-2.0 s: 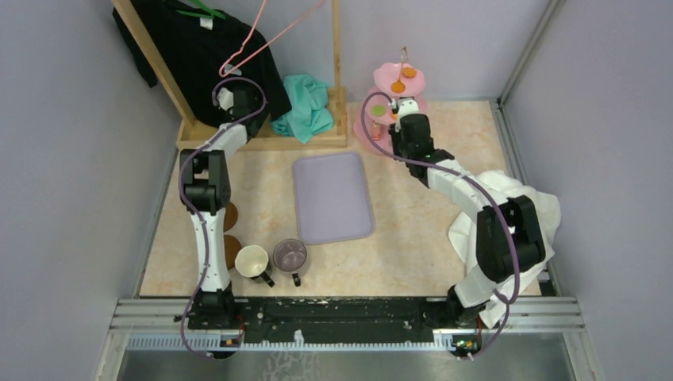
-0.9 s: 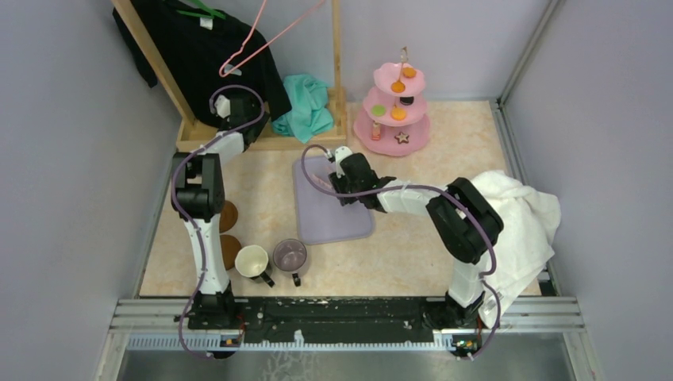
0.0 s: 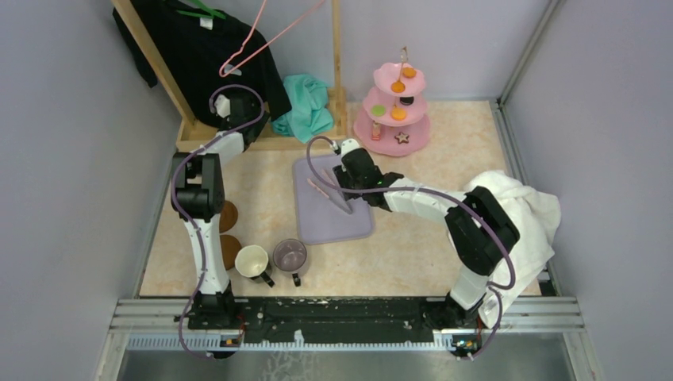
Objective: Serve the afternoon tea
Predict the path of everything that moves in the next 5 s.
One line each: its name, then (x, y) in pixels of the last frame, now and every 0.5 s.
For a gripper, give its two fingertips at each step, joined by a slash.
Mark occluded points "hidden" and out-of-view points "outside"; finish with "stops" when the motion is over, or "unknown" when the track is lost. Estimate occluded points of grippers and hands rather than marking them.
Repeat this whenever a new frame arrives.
pink-tipped tongs: (331, 192) (331, 192) (331, 192) (327, 195) (314, 189) (308, 186) (308, 186) (307, 186) (306, 186) (300, 185) (290, 183)
lavender tray: (333, 197) (333, 197) (333, 197) (329, 201) (315, 193) (310, 190) (310, 189) (308, 189) (306, 189) (300, 188) (291, 184)
robot's right gripper: (344, 187)/(354, 183) (360, 191)/(368, 188) (362, 191)/(366, 189) (356, 184)/(357, 183) (329, 164)/(330, 164) (322, 159)/(324, 156) (347, 149)/(352, 146) (356, 197)/(360, 196) (355, 205)/(360, 204) (351, 201)/(356, 200) (343, 188)/(348, 188)

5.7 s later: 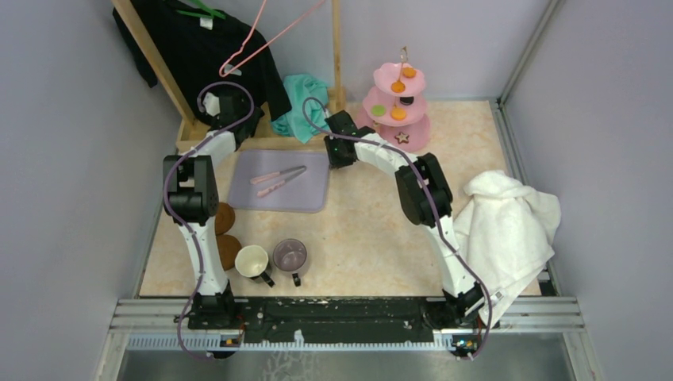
pink-tipped tongs: (278, 180) (278, 180) (278, 180) (279, 180) (281, 180) (281, 180) (281, 180) (281, 180) (276, 181) (264, 182) (254, 183)
lavender tray: (280, 180) (280, 180) (280, 180) (280, 180) (281, 181) (281, 181) (281, 181) (281, 181) (275, 182) (261, 183) (252, 183)
robot's left gripper: (250, 124)/(258, 108) (248, 125)/(256, 109) (242, 134)/(248, 116) (233, 171)/(231, 151) (218, 175)/(216, 154) (198, 190)/(204, 172) (197, 213)/(204, 194) (200, 217)/(208, 199) (200, 223)/(208, 206) (201, 226)/(209, 209) (202, 228)/(210, 213)
robot's right gripper: (332, 168)/(337, 167) (339, 166)/(344, 164) (309, 175)/(314, 170) (301, 205)/(306, 199) (304, 220)/(309, 212) (302, 243)/(308, 233) (302, 241)/(310, 231) (331, 202)/(336, 200) (327, 205)/(330, 203) (313, 200)/(316, 199) (302, 195)/(305, 193)

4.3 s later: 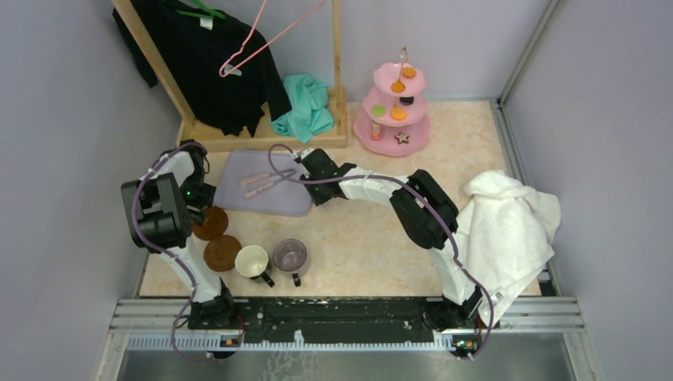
pink-tipped tongs: (268, 182) (257, 183) (247, 182) (248, 179) stops
lavender tray: (264, 183) (255, 183) (247, 182) (249, 179) stops
brown wooden coaster: (210, 222) (208, 227) (206, 228) (211, 228) (223, 226) (237, 222) (258, 221) (283, 206) (308, 187) (325, 175) (325, 175)
robot's left gripper: (201, 225)/(209, 208) (201, 229)/(209, 213) (210, 221)/(214, 214) (216, 220)/(222, 213) (232, 219)/(240, 213) (247, 217)/(255, 212) (267, 216)/(277, 213) (300, 216)/(310, 215) (350, 168)/(350, 168) (351, 169)/(351, 169) (291, 141)/(306, 134)
robot's right gripper: (314, 200)/(317, 199) (304, 197)/(307, 195) (294, 188)/(297, 187) (297, 180)/(300, 178) (300, 176)/(303, 175) (323, 179)/(326, 178) (347, 176)/(350, 175) (366, 169)/(369, 169) (398, 161)/(401, 161) (400, 161)/(404, 161) (386, 144)/(391, 144)

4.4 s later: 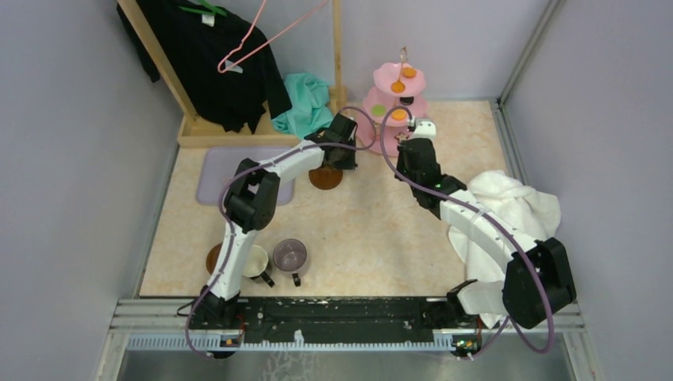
brown wooden coaster: (224, 261) (224, 261) (224, 261) (224, 261) (224, 261) (224, 261) (224, 261) (224, 261) (226, 257) (231, 246) (240, 236)
robot's left gripper: (355, 168)/(355, 168) (311, 142)/(326, 137) (234, 191)/(246, 176) (231, 246)/(242, 224) (234, 263)/(242, 239) (227, 256)/(234, 233) (226, 254)/(235, 235) (229, 255)/(235, 244) (231, 255)/(238, 246) (240, 241)/(248, 235) (247, 230)/(256, 225)
robot's right gripper: (400, 161)/(404, 161) (393, 148)/(397, 148) (360, 153)/(364, 153) (350, 157)/(354, 156) (348, 157)/(353, 157) (347, 156)/(352, 155) (346, 158)/(350, 157) (347, 158)/(351, 157) (348, 159)/(352, 158) (349, 156)/(353, 155) (356, 152)/(360, 152)

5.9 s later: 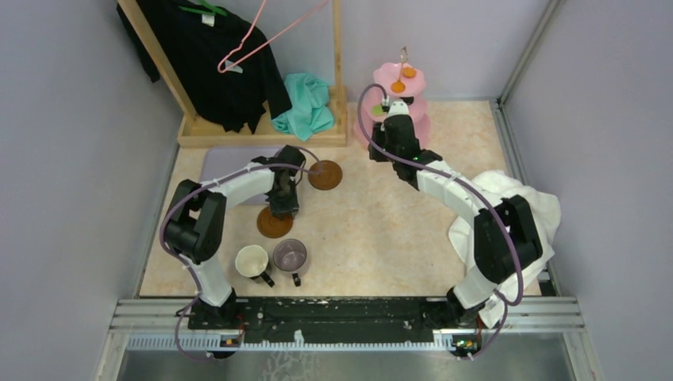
brown wooden coaster: (274, 221) (325, 213) (347, 209) (358, 199) (370, 189) (370, 178) (370, 175) (364, 174) stops
robot's left gripper: (286, 219)/(295, 218) (329, 211)/(330, 211) (353, 208)/(353, 208) (368, 199)/(368, 199) (375, 186)/(375, 186) (373, 174)/(373, 174) (371, 169)/(373, 169) (357, 173)/(363, 172) (347, 158)/(354, 157) (269, 169)/(285, 160) (249, 189)/(269, 175)
robot's right gripper: (371, 146)/(375, 146) (389, 140)/(394, 141) (408, 139)/(413, 140) (417, 141)/(421, 143) (423, 140)/(423, 140) (421, 140)/(423, 140) (415, 140)/(419, 142) (402, 142)/(408, 143) (383, 156)/(392, 156) (324, 215)/(336, 209) (300, 269)/(311, 260)

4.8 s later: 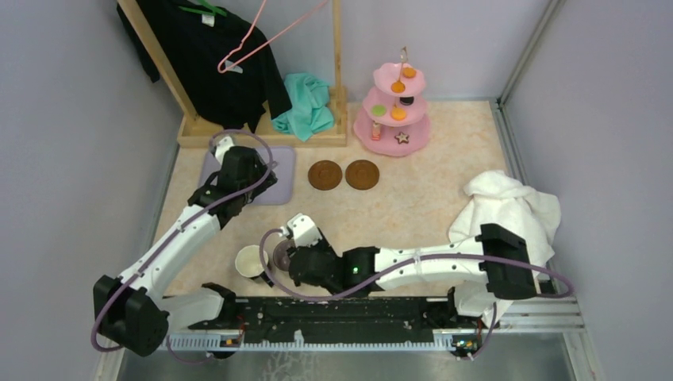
purple mug: (290, 258) (290, 258) (290, 258) (288, 258) (286, 258) (293, 251) (319, 223) (349, 186) (355, 177) (361, 168) (362, 166)
robot's left gripper: (255, 185)/(273, 173) (233, 194)/(254, 176) (226, 201)/(244, 182) (224, 202)/(242, 183) (224, 202)/(242, 184) (224, 203)/(242, 184) (225, 203)/(242, 184) (227, 203)/(244, 184) stops
robot's right gripper: (302, 258)/(313, 249) (293, 276)/(304, 267) (290, 280)/(300, 271) (290, 276)/(300, 269) (296, 271)/(299, 269) (302, 270)/(304, 268) (323, 244)/(326, 242) (359, 195)/(362, 194) (364, 173)/(367, 172) stops

